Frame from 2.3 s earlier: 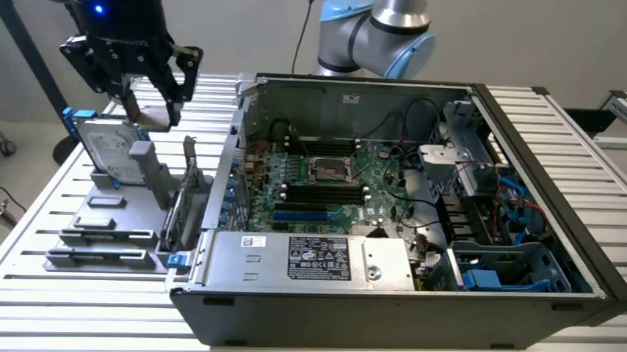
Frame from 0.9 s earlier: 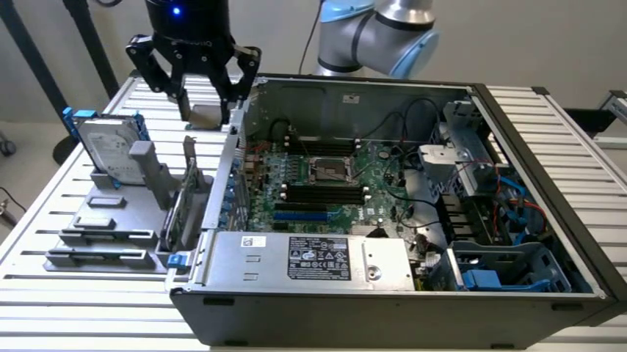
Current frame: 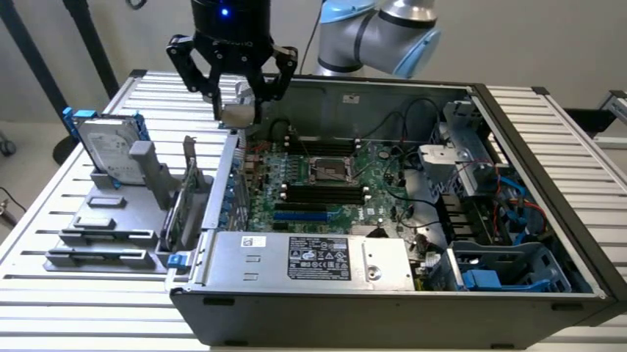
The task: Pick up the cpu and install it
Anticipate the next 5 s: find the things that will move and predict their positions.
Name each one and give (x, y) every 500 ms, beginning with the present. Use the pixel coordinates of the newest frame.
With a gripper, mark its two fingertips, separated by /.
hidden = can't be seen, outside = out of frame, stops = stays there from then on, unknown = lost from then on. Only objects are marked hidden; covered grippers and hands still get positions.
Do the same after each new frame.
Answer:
square silver CPU: (238, 115) (256, 115) (273, 114) (291, 115) (302, 115) (312, 115) (317, 115) (323, 115) (327, 115) (330, 115) (333, 117)
gripper: (259, 124)/(225, 121) (276, 123)/(243, 121) (293, 123)/(260, 120) (307, 123)/(276, 120) (318, 123)/(288, 120) (327, 123)/(297, 120) (332, 122)/(303, 120) (337, 122)/(309, 119) (341, 121)/(314, 119) (342, 121)/(316, 119) (345, 123)/(319, 121)

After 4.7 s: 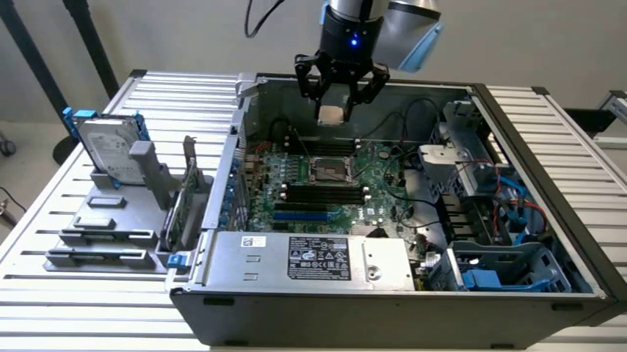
gripper: (343, 122)/(317, 120) (346, 125)/(321, 123) (349, 129)/(324, 127) stops

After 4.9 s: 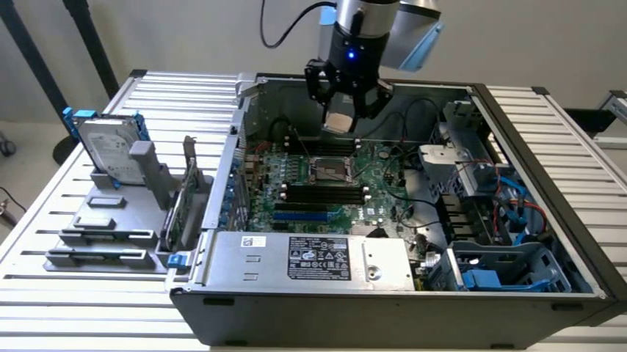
square silver CPU: (338, 123) (339, 125) (339, 126) (339, 128) (340, 130) (340, 131) (340, 133) (340, 136) (341, 138) stops
gripper: (350, 132)/(326, 124) (350, 134)/(327, 125) (350, 136)/(328, 126) (351, 138)/(330, 127) (351, 140)/(331, 128) (351, 142)/(333, 129) (351, 145)/(334, 130) (350, 147)/(336, 132) (350, 150)/(337, 134) stops

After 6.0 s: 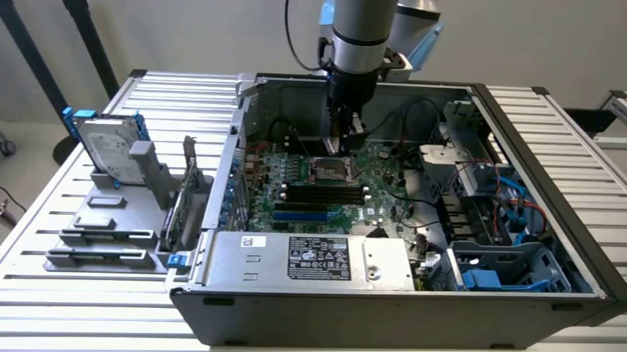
square silver CPU: (337, 145) (336, 146) (335, 147) (334, 149) (333, 150) (332, 151) (331, 152) (330, 153) (330, 155) stops
gripper: (343, 157)/(335, 140) (340, 159)/(334, 142) (339, 162)/(333, 144) (336, 165)/(332, 147) (335, 165)/(331, 148) (333, 165)/(330, 148) (331, 166)/(328, 148) (330, 167)/(328, 149) (330, 168)/(329, 151) stops

